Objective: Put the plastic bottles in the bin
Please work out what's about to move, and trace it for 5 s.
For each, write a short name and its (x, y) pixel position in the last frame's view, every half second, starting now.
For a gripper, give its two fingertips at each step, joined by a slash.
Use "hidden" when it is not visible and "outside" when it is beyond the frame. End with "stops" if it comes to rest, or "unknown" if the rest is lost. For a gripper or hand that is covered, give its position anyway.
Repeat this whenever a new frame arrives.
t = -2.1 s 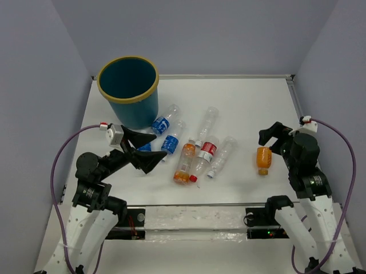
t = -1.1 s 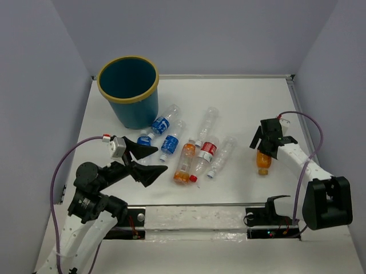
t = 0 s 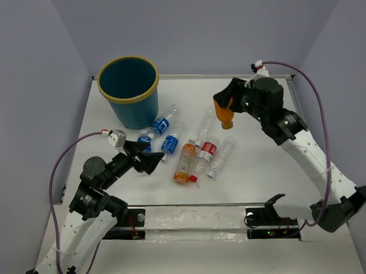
small orange bottle: (224, 111) (163, 66) (141, 75) (134, 100) hidden hidden (134, 100) hidden (134, 100) hidden hidden
blue-label bottle: (145, 151) (145, 151) (145, 151) (145, 151) (145, 151) (143, 144) (133, 105) (119, 61) (123, 71) (134, 98) (137, 100)
clear unlabelled bottle: (207, 126) (207, 126) (207, 126) (207, 126) (207, 126) (207, 126) (207, 126) (207, 126) (207, 125) (208, 115) (198, 75)
robot's left gripper: (150, 143)/(164, 151) (130, 142)/(148, 138) (136, 149)/(153, 141) (138, 148)/(155, 141) (136, 157)/(152, 150) (137, 155)/(149, 150) (128, 111)/(141, 107) (120, 58)/(136, 53) (107, 60)/(127, 54) (110, 60)/(131, 53) (154, 134)/(171, 134)
robot's right gripper: (215, 94)/(227, 96) (150, 42)/(160, 41) (130, 58)/(143, 54) (163, 84)/(177, 77) (187, 121)/(201, 115) (197, 121)/(214, 118) (207, 111)/(224, 114) (202, 113)/(217, 118) (203, 116)/(214, 119) (206, 105)/(216, 109) (195, 60)/(206, 61)

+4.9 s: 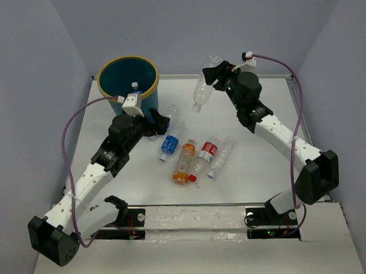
clear unlabelled bottle: (206, 83) (165, 45) (134, 79) (122, 94) (122, 94) (122, 94) (122, 94) hidden hidden hidden (122, 94)
tall orange-label bottle with white cap: (185, 162) (185, 162) (185, 162) (185, 162) (185, 162) (184, 162) (186, 144) (159, 92) (124, 61) (129, 78) (135, 90)
clear unlabelled bottle: (222, 156) (222, 156) (222, 156) (222, 156) (222, 156) (222, 156) (224, 156) (228, 156) (231, 155) (230, 137) (218, 107)
robot's left gripper: (150, 117)/(168, 117) (159, 148)/(174, 148) (163, 157)/(178, 157) (173, 150)/(190, 151) (181, 147)/(198, 150) (181, 150)/(194, 152) (184, 138)/(197, 140) (158, 72)/(173, 70) (105, 44)/(119, 38) (103, 59)/(121, 51) (96, 54)/(117, 44)
robot's right gripper: (203, 69)/(213, 71) (161, 30)/(173, 30) (126, 56)/(144, 50) (199, 80)/(211, 77) (224, 136)/(238, 137) (222, 146)/(239, 150) (223, 144)/(237, 149) (228, 146)/(237, 149) (231, 143)/(240, 147) (233, 135)/(241, 137) (220, 93)/(229, 93)

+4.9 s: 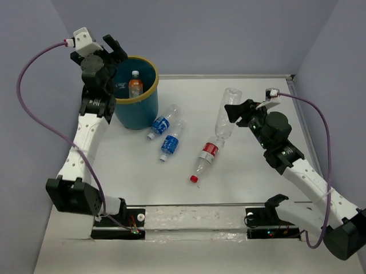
clear unlabelled bottle: (227, 116) (181, 70) (144, 49) (142, 79) (140, 98) (140, 98) (140, 98) hidden (140, 98) stops
red-label bottle with red cap: (206, 159) (206, 159) (206, 159) (206, 159) (206, 159) (206, 159) (205, 159) (177, 112) (137, 73) (121, 65) (126, 76)
blue-label bottle: (172, 140) (172, 140) (172, 140) (172, 140) (172, 140) (172, 140) (172, 140) (172, 140) (172, 140) (176, 137) (183, 132)
robot's left gripper: (95, 51)/(117, 41) (135, 119)/(152, 118) (147, 140)/(162, 141) (153, 142)/(167, 144) (187, 144)/(203, 149) (201, 139)/(218, 145) (207, 142)/(217, 146) (191, 97)/(203, 99) (111, 49)/(124, 44) (87, 40)/(100, 33) (93, 53)/(112, 43)
robot's right gripper: (226, 105)/(235, 106) (179, 57)/(189, 55) (140, 37)/(151, 35) (135, 61)/(153, 56) (219, 98)/(234, 98) (241, 143)/(254, 148) (237, 151)/(250, 156) (213, 145)/(227, 150) (178, 123)/(191, 127) (171, 127)/(182, 131) (179, 133)/(187, 136)

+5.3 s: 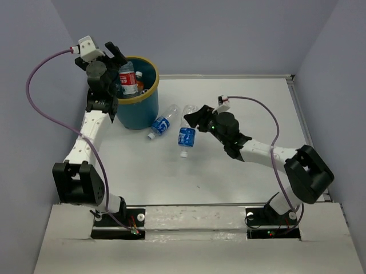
red-label bottle with red cap: (129, 83) (115, 87) (115, 87) (117, 89) (118, 91) (118, 91) (118, 91) (118, 91) (118, 91) hidden hidden
blue-label bottle: (188, 130) (174, 78) (144, 50) (127, 73) (120, 79) stops
blue-label bottle: (164, 121) (164, 121) (164, 121) (164, 121) (164, 121) hidden hidden (173, 124) (180, 103) (157, 61) (138, 60)
robot's left gripper: (96, 56)/(116, 46) (105, 88)/(125, 83) (130, 135)/(147, 133) (133, 136)/(150, 134) (160, 130)/(179, 131) (174, 111)/(192, 116) (166, 109)/(181, 115) (166, 112)/(177, 117) (184, 95)/(194, 98) (119, 26)/(133, 21) (118, 40)/(130, 35)
robot's right gripper: (185, 115)/(193, 117) (174, 59)/(184, 58) (136, 34)/(149, 29) (126, 66)/(143, 55) (196, 89)/(208, 86) (224, 133)/(235, 133) (218, 145)/(229, 144) (218, 146)/(229, 145) (222, 146)/(233, 145) (221, 149)/(232, 148) (217, 151)/(228, 148)

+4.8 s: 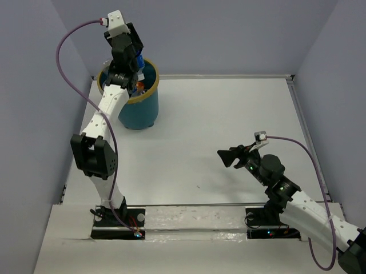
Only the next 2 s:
blue-label bottle: (138, 53) (139, 70) (146, 83) stops
robot's left gripper: (120, 36)/(132, 31) (119, 57)/(132, 50) (119, 48)/(139, 38) (113, 39)/(135, 32) (131, 120)/(148, 124)
robot's right gripper: (218, 150)/(229, 148) (215, 152)/(225, 148) (209, 151)/(220, 147) (218, 137)/(231, 131) (244, 140)/(259, 132)

